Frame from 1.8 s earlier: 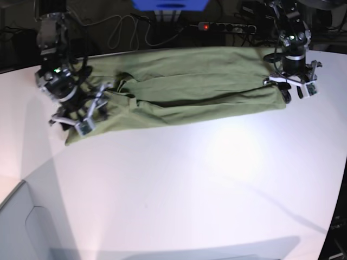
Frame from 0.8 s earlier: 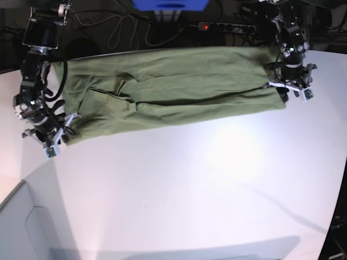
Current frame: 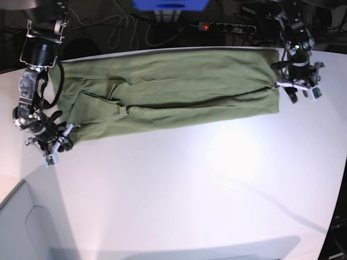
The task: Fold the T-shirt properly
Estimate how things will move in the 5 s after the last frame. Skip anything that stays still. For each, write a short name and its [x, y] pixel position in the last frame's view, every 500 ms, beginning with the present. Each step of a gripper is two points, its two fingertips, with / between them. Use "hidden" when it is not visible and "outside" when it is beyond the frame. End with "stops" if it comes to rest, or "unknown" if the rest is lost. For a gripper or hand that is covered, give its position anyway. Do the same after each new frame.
robot's left gripper: [314, 96]/[303, 102] [302, 106]/[291, 111] [287, 106]/[276, 111] [285, 102]/[274, 107] [287, 104]/[276, 109] [287, 105]/[276, 110] [283, 107]/[280, 108] [286, 106]/[286, 106] [288, 97]/[288, 97] [286, 88]/[286, 88] [286, 79]/[283, 80]
robot's right gripper: [66, 152]/[60, 153] [71, 150]/[65, 153] [76, 138]/[70, 141] [76, 138]/[70, 140] stops

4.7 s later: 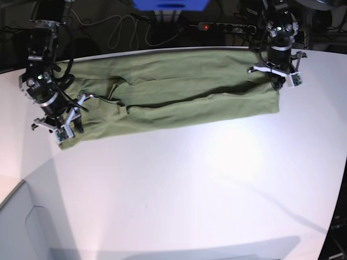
green T-shirt: [160, 93] [160, 93] [160, 93] [163, 92] [164, 92] [165, 91] [164, 91] [161, 93] [149, 94] [140, 95] [136, 96]
robot's left gripper: [286, 86]/[286, 86] [292, 77]/[277, 82] [305, 91]/[288, 100] [299, 76]/[283, 84] [293, 78]/[276, 85] [287, 79]/[282, 81] [284, 79]/[282, 80] [289, 95]/[287, 96] [227, 104]/[225, 104] [182, 112]/[179, 111] [161, 113]/[159, 112]
robot's right gripper: [77, 136]/[71, 138] [77, 135]/[71, 138] [77, 135]/[71, 138] [77, 134]/[71, 137] [78, 134]/[71, 137] [78, 134]/[71, 137] [81, 126]/[74, 129] [88, 104]/[81, 107] [87, 103]/[81, 105] stops

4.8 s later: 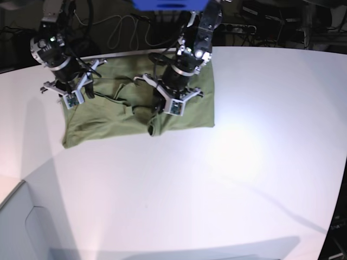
robot's left gripper: [166, 113]/[164, 113] [161, 118]/[159, 117] [153, 114]/[151, 114] [155, 117]/[149, 116] [167, 121]/[155, 117] [196, 113]/[182, 111] [181, 105]/[167, 103] [147, 92]/[134, 86] [175, 107]/[161, 101] [215, 105]/[201, 103] [232, 96]/[219, 95]
robot's right gripper: [87, 100]/[80, 103] [87, 100]/[80, 103] [87, 101]/[80, 104] [87, 101]/[80, 104] [88, 101]/[81, 103] [88, 101]/[81, 104] [88, 101]/[81, 103] [87, 101]/[80, 104] [81, 111]/[61, 116] [78, 111]/[55, 112] [78, 104]/[56, 105]

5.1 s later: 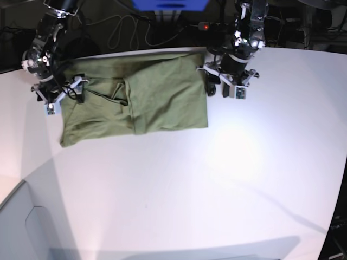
green T-shirt: [133, 95] [134, 95] [134, 94] [134, 94] [135, 95] [138, 96] [155, 94] [169, 93] [172, 93] stops
robot's left gripper: [232, 97]/[219, 96] [231, 96]/[218, 95] [175, 106]/[161, 100] [143, 82]/[132, 73] [138, 86]/[127, 77] [201, 104]/[187, 98] [231, 92]/[218, 90] [229, 97]/[216, 95] [230, 96]/[217, 93] [247, 92]/[234, 91] [271, 90]/[258, 90]
robot's right gripper: [77, 101]/[59, 102] [79, 101]/[78, 101] [75, 104]/[74, 104] [75, 104]/[74, 104] [75, 107]/[73, 107] [87, 124]/[86, 124] [146, 118]/[145, 119] [188, 96]/[187, 97] [191, 98]/[190, 99] [181, 101]/[161, 123] [168, 94]/[148, 112]

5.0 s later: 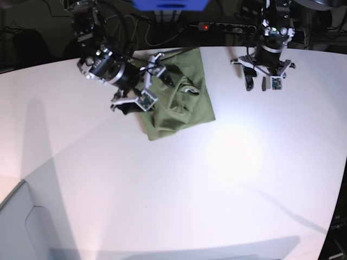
robot's left gripper: [271, 90]/[258, 90] [272, 91]/[259, 91] [273, 91]/[260, 92] [279, 92]/[265, 92] [286, 97]/[273, 98] [285, 90]/[272, 91] [285, 91]/[272, 91] [285, 89]/[272, 90] [285, 84]/[271, 85] [291, 82]/[278, 83] [291, 85]/[278, 87]
robot's right gripper: [168, 94]/[148, 112] [166, 89]/[166, 90] [185, 68]/[174, 82] [185, 49]/[172, 74] [188, 62]/[174, 89] [172, 83]/[153, 104] [177, 76]/[162, 94] [179, 95]/[178, 96] [210, 115]/[209, 116] [217, 116]/[200, 137] [195, 87]/[177, 105]

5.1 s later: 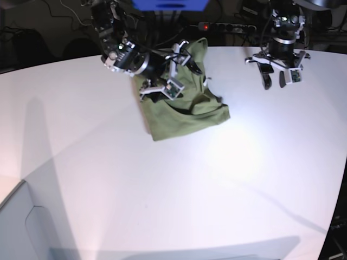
green T-shirt: [176, 92] [176, 91] [177, 90] [177, 90] [178, 90] [182, 90] [182, 90] [181, 90] [180, 92] [177, 101] [168, 117]
robot's left gripper: [288, 85]/[275, 87] [262, 93]/[246, 96] [229, 92]/[211, 94] [224, 94]/[212, 96] [220, 89]/[219, 89] [228, 89]/[227, 89] [235, 80]/[219, 83] [217, 80]/[201, 82] [206, 79]/[205, 79] [210, 95]/[208, 95] [192, 127]/[191, 126]
robot's right gripper: [195, 81]/[178, 99] [198, 51]/[185, 70] [180, 65]/[165, 84] [170, 69]/[154, 87] [165, 72]/[148, 90] [166, 74]/[149, 92] [166, 76]/[149, 94] [166, 77]/[149, 95] [163, 84]/[146, 101] [139, 106]/[118, 121] [125, 105]/[104, 119]

